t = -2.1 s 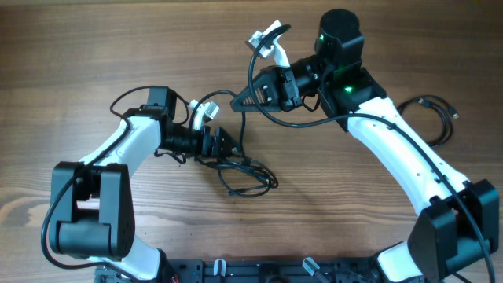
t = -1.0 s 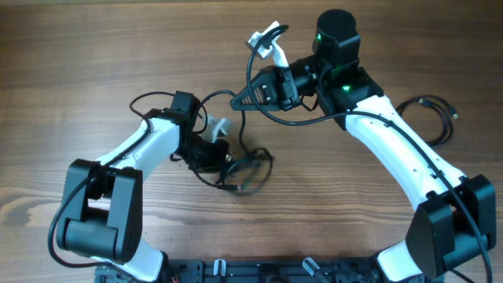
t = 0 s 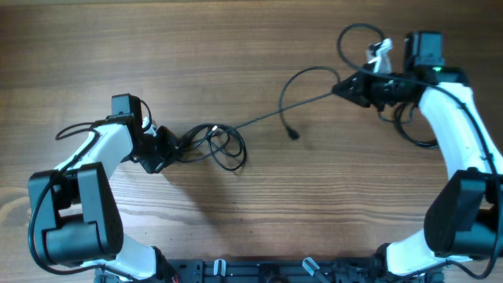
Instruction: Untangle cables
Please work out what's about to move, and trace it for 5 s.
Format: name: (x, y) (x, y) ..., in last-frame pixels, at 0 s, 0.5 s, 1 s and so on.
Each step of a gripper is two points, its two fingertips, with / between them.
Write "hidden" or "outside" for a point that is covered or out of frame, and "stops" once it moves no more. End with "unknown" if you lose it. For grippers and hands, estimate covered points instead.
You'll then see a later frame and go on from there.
short black cable: (211, 145) (202, 143) (197, 145) (196, 146) (196, 147) (198, 148) (199, 148) (204, 147) (203, 139) stops
long black cable: (262, 118) (242, 116) (240, 116) (240, 116) (240, 116) (238, 115) (236, 115) (237, 116) (257, 106) (301, 104) (353, 114)
robot's left gripper: (179, 157)/(179, 157) (161, 158)/(161, 157) (154, 160)/(173, 140) (157, 142)/(176, 127) (172, 134)/(195, 124) (180, 136)/(200, 129) (189, 139)/(195, 137) (191, 138)/(191, 138) (181, 138)/(182, 138) stops
robot's right gripper: (338, 87)/(338, 88) (432, 53)/(432, 53) (319, 80)/(338, 83) (240, 105)/(252, 108) (210, 116)/(224, 120) (213, 117)/(228, 121) (216, 117)/(226, 120) (232, 122)/(232, 122) (284, 91)/(284, 91) (388, 58)/(389, 58) (484, 92)/(484, 92)

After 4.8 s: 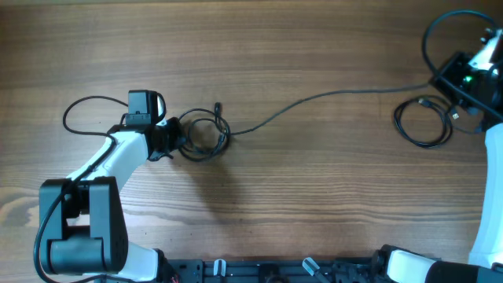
long black cable: (330, 106) (380, 122) (377, 114) (389, 114) (409, 116) (456, 106) (450, 110) (443, 109) (438, 106) (430, 104) (425, 105)
coiled black USB cable: (425, 121) (425, 121) (425, 121) (425, 121) (425, 121) (425, 121) (425, 121) (425, 121) (424, 121) (418, 123) (415, 124)
robot's left gripper: (179, 138)/(180, 138) (179, 139)/(179, 139) (179, 139)/(179, 139) (178, 140)/(179, 139) (178, 140)/(180, 139) (178, 140)/(180, 139) (178, 140)/(180, 139) (178, 140)/(181, 139) (184, 138)/(192, 134) (188, 140)/(215, 128) (188, 140)/(215, 128)
robot's right gripper: (444, 76)/(445, 76) (483, 97)/(484, 97) (408, 93)/(434, 116) (319, 117)/(349, 121) (357, 128)/(357, 128) (445, 101)/(445, 101) (461, 126)/(465, 130) (432, 119)/(461, 146) (367, 81)/(395, 96) (288, 104)/(321, 101) (425, 108)/(461, 129)

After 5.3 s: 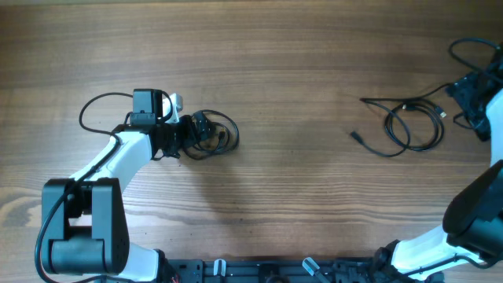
short black cable: (211, 136) (211, 136) (210, 135) (233, 128) (263, 120) (292, 112) (310, 107) (328, 102) stops
robot's left gripper: (188, 140)/(215, 128) (188, 140)/(215, 128) (185, 128)/(212, 117) (130, 147)/(157, 122) (129, 150)/(156, 125) (131, 148)/(158, 124) (133, 146)/(159, 122) (176, 129)/(208, 117) (180, 131)/(213, 120) stops
robot's right gripper: (458, 95)/(483, 127) (353, 65)/(383, 75) (255, 96)/(286, 87) (195, 135)/(222, 113) (203, 152)/(204, 151) (287, 98)/(287, 98) (304, 84)/(338, 88) stops

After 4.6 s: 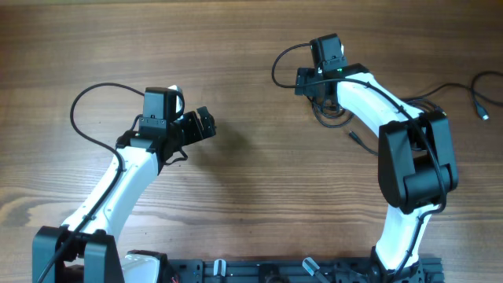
robot's right gripper: (303, 82)/(337, 85) (303, 82)/(337, 85) (294, 78)/(329, 79) (303, 27)/(353, 27) (417, 95)/(473, 85) (357, 166)/(406, 163) (378, 178)/(426, 181) (394, 184)/(441, 186) (426, 161)/(472, 152) (401, 144)/(444, 136) (353, 143)/(391, 142)

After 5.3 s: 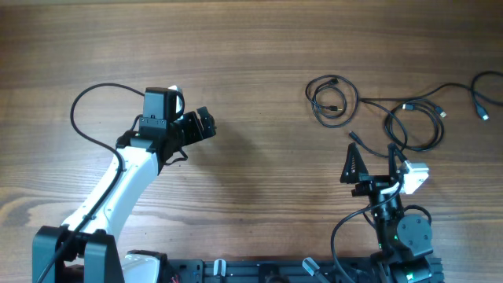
robot's left gripper: (180, 131)/(213, 120) (180, 131)/(213, 120) (180, 131)/(213, 120) (180, 131)/(213, 120) (180, 131)/(213, 120) (180, 131)/(213, 120) (180, 131)/(213, 120) (168, 111)/(203, 102) (139, 133)/(180, 134) (160, 199)/(195, 194) (151, 166)/(186, 164)
robot's right gripper: (352, 144)/(389, 144) (351, 145)/(394, 139) (342, 153)/(386, 140) (342, 153)/(386, 139) (349, 148)/(393, 141) stops

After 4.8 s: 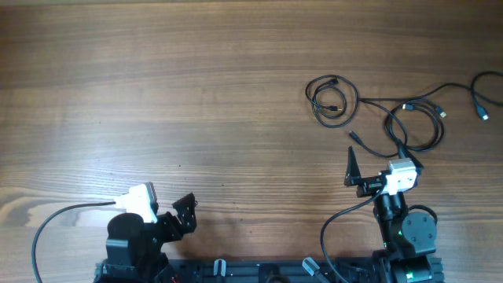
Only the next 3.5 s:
robot's left gripper: (158, 202)/(192, 195) (139, 138)/(176, 145) (137, 152)/(173, 148) (134, 150)/(175, 150) stops

